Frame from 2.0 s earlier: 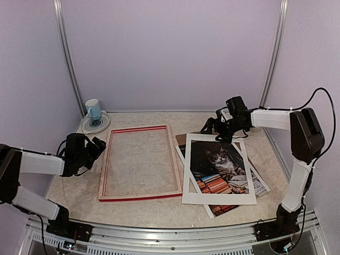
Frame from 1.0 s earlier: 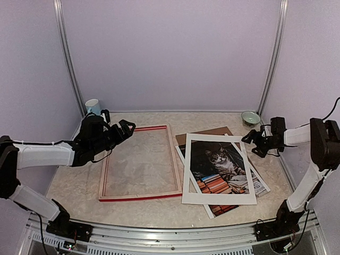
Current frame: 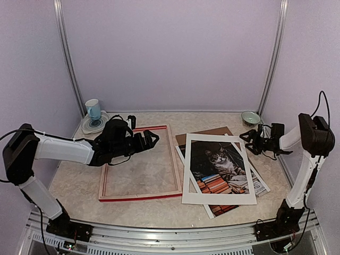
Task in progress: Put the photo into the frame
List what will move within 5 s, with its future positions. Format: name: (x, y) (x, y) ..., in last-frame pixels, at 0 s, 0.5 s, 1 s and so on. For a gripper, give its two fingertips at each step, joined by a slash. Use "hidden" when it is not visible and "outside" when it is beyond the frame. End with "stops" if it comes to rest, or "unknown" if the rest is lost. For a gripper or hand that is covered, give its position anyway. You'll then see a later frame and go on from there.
white mat board: (217, 167) (217, 167) (217, 167) (217, 167) (217, 167) (215, 156) (206, 134) (193, 114) (185, 129) (179, 152) (177, 152)
robot's left gripper: (143, 144)/(158, 138) (142, 144)/(158, 138) (141, 143)/(156, 137) (141, 143)/(156, 137) (140, 143)/(156, 137) (140, 143)/(155, 136) (126, 142)/(140, 134) (107, 139)/(121, 129) (92, 142)/(106, 130) (92, 144)/(106, 131) (94, 148)/(108, 135)
robot's right gripper: (241, 136)/(246, 146) (240, 135)/(244, 145) (242, 138)/(245, 146) (243, 142)/(244, 146) (244, 145)/(244, 145) (246, 127)/(246, 127) (225, 83)/(225, 83) (221, 64)/(221, 64) (210, 89)/(210, 89) (202, 120)/(202, 120) (202, 120)/(202, 120)

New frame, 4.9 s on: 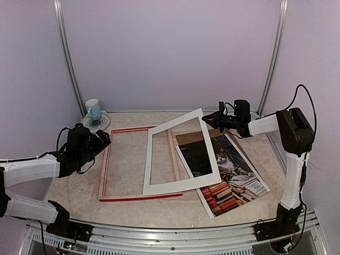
white mat board: (178, 152) (173, 152) (171, 154) (168, 154) (167, 155) (165, 155) (160, 156) (158, 156) (151, 157) stops
robot's left gripper: (94, 147)/(108, 135) (95, 149)/(109, 137) (96, 150)/(109, 137) (98, 152)/(111, 140) stops
robot's right gripper: (203, 119)/(203, 119) (195, 120)/(195, 121) (189, 124)/(195, 133) (185, 130)/(193, 137) (184, 134)/(194, 139) (182, 141)/(193, 145) (176, 141)/(187, 144) (175, 142)/(186, 145) (171, 143)/(183, 144) (172, 146)/(184, 147) (171, 149)/(183, 151)

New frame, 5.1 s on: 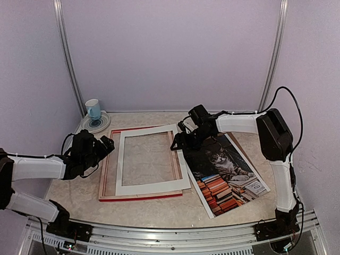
white mat board: (150, 157) (148, 158) (142, 159) (140, 159) (140, 159) (141, 159) (142, 158) stops
robot's left gripper: (99, 153)/(112, 141) (100, 155)/(113, 142) (100, 156)/(114, 144) (100, 156)/(114, 144) (100, 157)/(113, 145) (100, 160)/(114, 148) (106, 156)/(120, 145) (108, 153)/(121, 142) (113, 139)/(128, 129) (158, 126)/(175, 121) (193, 133)/(209, 134)
robot's right gripper: (171, 149)/(183, 151) (168, 148)/(180, 151) (161, 149)/(173, 152) (160, 150)/(171, 152) (163, 149)/(175, 150) (197, 137)/(208, 141) (228, 144)/(239, 151) (244, 143)/(257, 153) (252, 153)/(266, 166) (258, 166)/(272, 180) (259, 173)/(273, 188)

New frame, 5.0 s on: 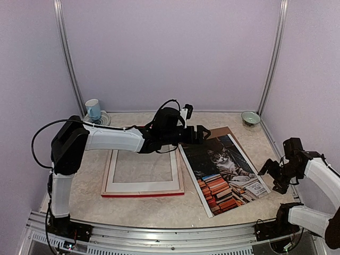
cat photo: (222, 171) (222, 171) (222, 170) (221, 169) (220, 168) (219, 167) (219, 166) (219, 166) (219, 166) (220, 165) (226, 153)
robot's left gripper: (194, 134)/(210, 134) (203, 141)/(218, 143) (205, 144)/(220, 146) (205, 144)/(220, 146) (206, 145)/(220, 148) (206, 156)/(221, 159) (206, 158)/(221, 160) (206, 158)/(221, 160) (207, 158)/(221, 160) (207, 159)/(221, 160) (196, 155)/(210, 154)
robot's right gripper: (259, 173)/(274, 188) (258, 178)/(272, 193) (257, 179)/(272, 194) (255, 178)/(270, 193) (254, 175)/(267, 190) (253, 174)/(266, 190) (252, 172)/(263, 188) (251, 167)/(260, 184) (251, 165)/(257, 175) (252, 169)/(253, 171) (255, 153)/(255, 153)

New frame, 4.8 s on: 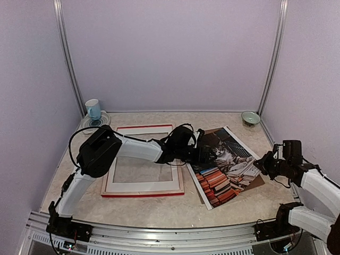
cat photo: (221, 164) (236, 132) (202, 119) (165, 122) (156, 140) (153, 151) (152, 156) (153, 159) stops
robot's left gripper: (202, 157)/(216, 158) (177, 128)/(191, 124) (139, 127)/(154, 121) (112, 130)/(127, 120) (100, 141)/(115, 130) (99, 144)/(114, 132) (99, 144)/(113, 132) (100, 151)/(114, 140) (102, 153)/(117, 142) stops
robot's right gripper: (254, 163)/(254, 163) (253, 113)/(253, 113) (199, 94)/(200, 94) (162, 114)/(163, 114) (149, 145)/(150, 144) (144, 161)/(146, 159) (141, 173)/(147, 164) (175, 132)/(181, 132) (184, 135)/(190, 137) (186, 142)/(190, 144) (185, 145)/(188, 147)

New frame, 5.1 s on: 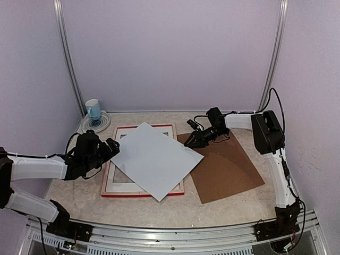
cat photo: (154, 159) (154, 161) (154, 162) (157, 159) (158, 158) (158, 157) (157, 155) (151, 156) (146, 157) stops
robot's right gripper: (185, 146)/(187, 147) (184, 151)/(185, 152) (186, 155)/(186, 155) (189, 151)/(189, 151) (191, 155)/(191, 155) (191, 156)/(191, 156) (187, 153)/(187, 153) (179, 153)/(179, 153) (169, 156)/(170, 157) (173, 157)/(174, 158) (173, 155)/(173, 156)

